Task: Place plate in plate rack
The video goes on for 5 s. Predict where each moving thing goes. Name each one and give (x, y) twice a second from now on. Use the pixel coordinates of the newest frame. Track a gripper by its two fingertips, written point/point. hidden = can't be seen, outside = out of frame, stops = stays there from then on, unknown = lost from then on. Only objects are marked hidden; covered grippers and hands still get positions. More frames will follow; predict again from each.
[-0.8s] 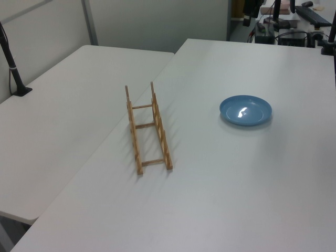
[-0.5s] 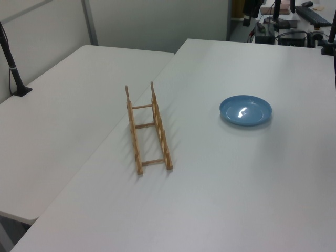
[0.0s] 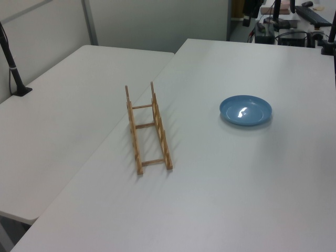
blue plate: (246, 110) (246, 110) (246, 110) (246, 110) (246, 110) (246, 110) (244, 110) (241, 107) (219, 71) (193, 51) (166, 58)
gripper: (253, 18)/(245, 26) (253, 18)/(245, 27) (255, 25)/(255, 35) (256, 48)/(255, 59) (252, 77)/(251, 87) (251, 90)/(248, 101) (250, 97)/(248, 101) (246, 94)/(245, 95) (232, 53)/(231, 54) (204, 27)/(204, 28) (184, 30)/(183, 31)

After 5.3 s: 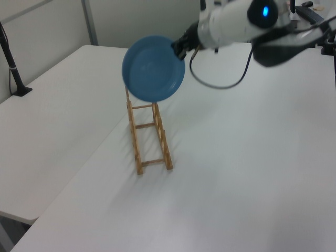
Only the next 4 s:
blue plate: (153, 69) (148, 91) (148, 102) (150, 111) (152, 118) (151, 122) stops
gripper: (174, 46)/(173, 47) (169, 70)/(168, 71) (170, 81)/(169, 82) (170, 89)/(169, 90) (172, 89)/(167, 97) (180, 73)/(162, 91) (208, 46)/(186, 57) (253, 20)/(235, 28) (267, 14)/(257, 19)

